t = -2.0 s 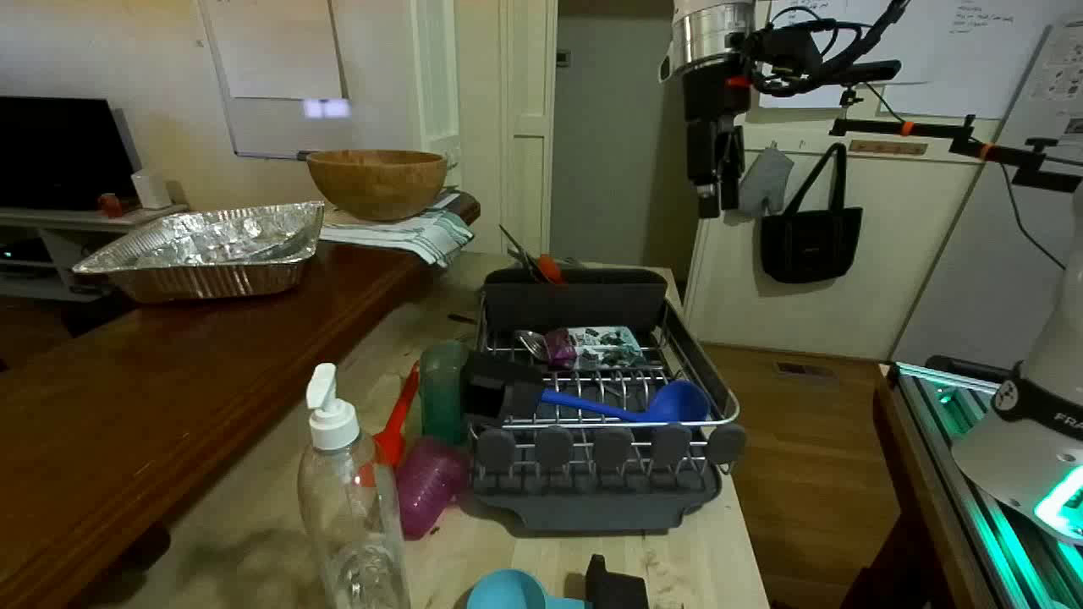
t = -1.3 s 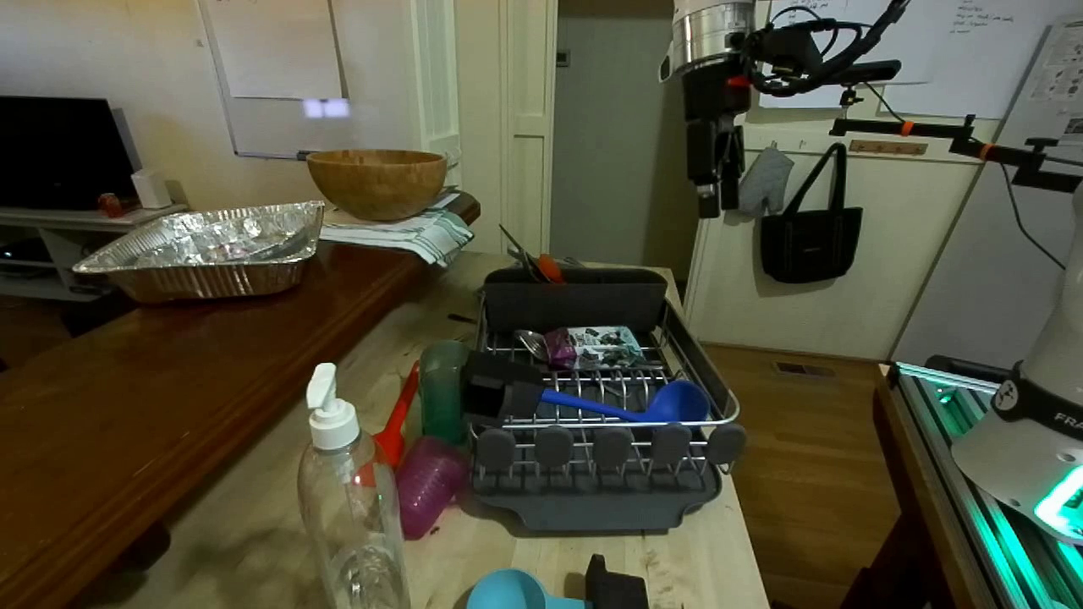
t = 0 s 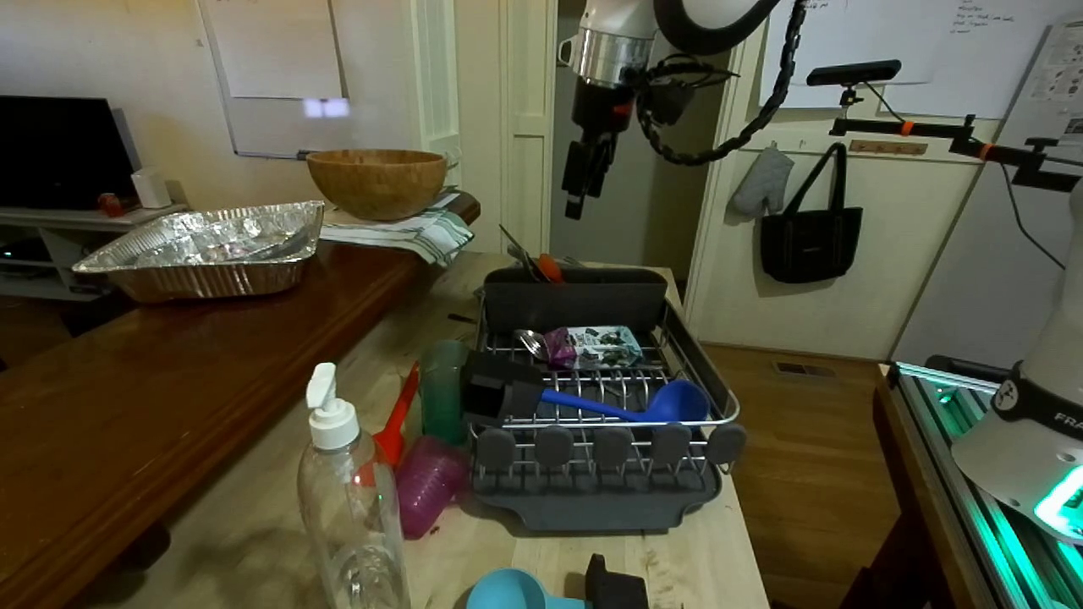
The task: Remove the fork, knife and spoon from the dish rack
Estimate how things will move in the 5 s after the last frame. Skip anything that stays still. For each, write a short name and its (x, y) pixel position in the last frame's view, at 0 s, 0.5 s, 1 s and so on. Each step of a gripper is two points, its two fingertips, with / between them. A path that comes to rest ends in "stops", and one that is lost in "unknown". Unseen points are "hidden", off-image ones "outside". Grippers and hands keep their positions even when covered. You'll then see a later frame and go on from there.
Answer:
metal fork: (533, 271) (533, 271) (533, 271) (533, 271) (533, 270) (534, 269) (535, 267) (544, 251) (553, 233) (553, 214) (571, 196)
gripper: (591, 196)/(573, 217) (580, 214)/(562, 240) (563, 236)/(544, 267) (554, 235)/(534, 266) (544, 243)/(523, 272) (530, 256)/(517, 275) (520, 249)/(515, 255) (528, 216)/(522, 222) (533, 184)/(527, 188) (538, 157)/(531, 160) (559, 150)/(552, 151)

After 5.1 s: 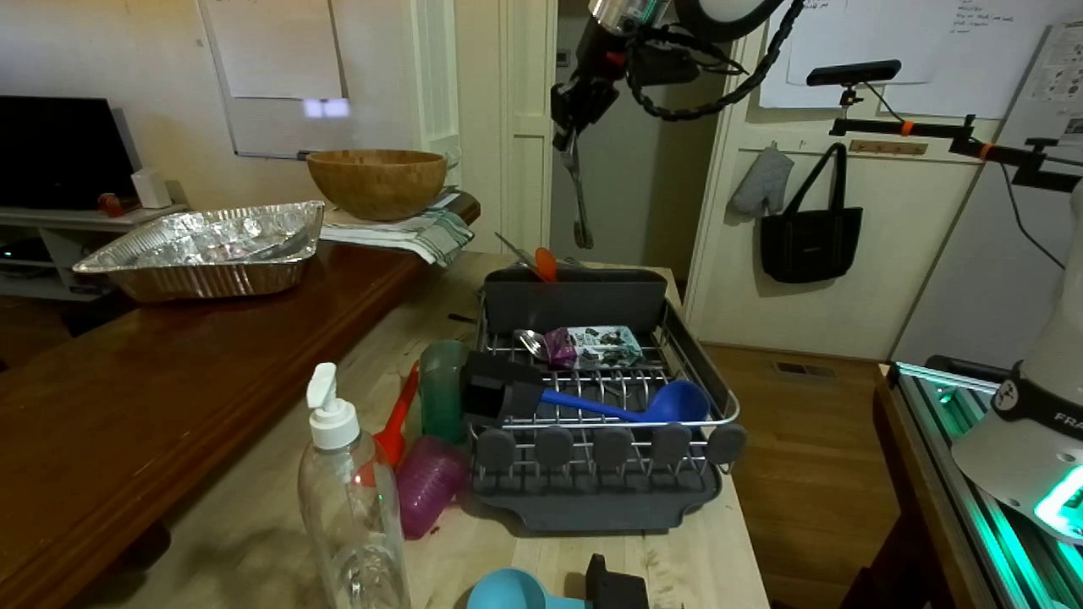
gripper: (564, 145)/(557, 147) (582, 141)/(575, 142) (578, 151)/(571, 152) (574, 161)/(567, 162) (609, 175)/(588, 185) (610, 207)/(595, 225) (598, 217)/(597, 235) (573, 251)/(588, 265) (548, 254)/(563, 267) (537, 261)/(545, 268) (545, 261)/(546, 263)

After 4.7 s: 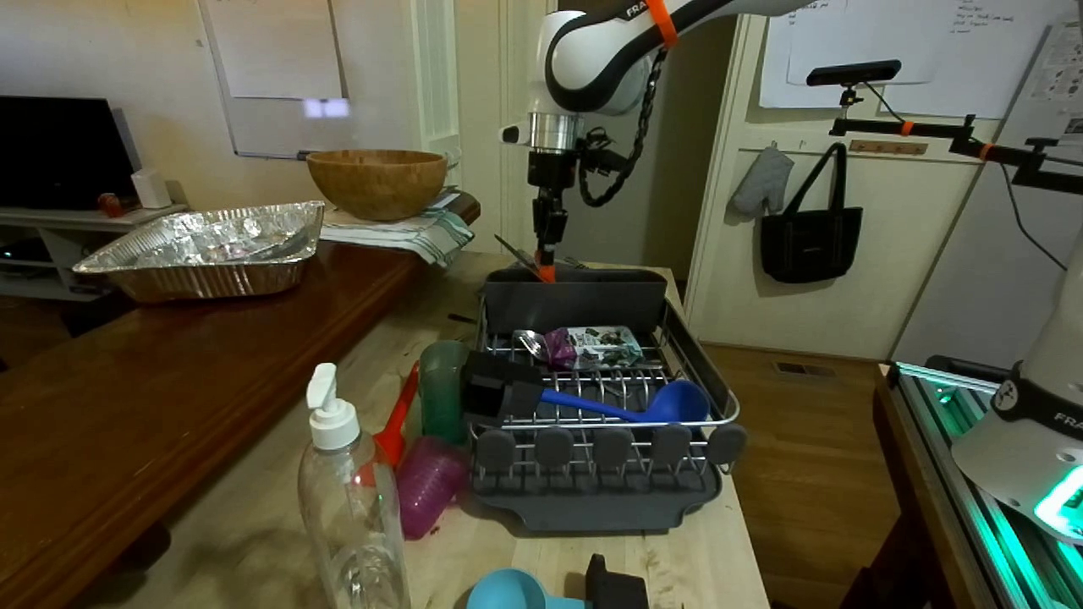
orange plastic spoon: (552, 281) (549, 275) (536, 211) (545, 191) (553, 171) (590, 211) (588, 235) (593, 244) (583, 252) (574, 260) (567, 263)
gripper: (544, 261)/(547, 265) (541, 260)/(541, 262) (531, 192)/(531, 193) (538, 123)/(538, 122) (549, 141)/(548, 141) (580, 189)/(579, 190) (577, 209)/(575, 210) (580, 223)/(577, 224) (582, 234)/(579, 235) (560, 244)/(557, 245) (552, 246)/(550, 247)

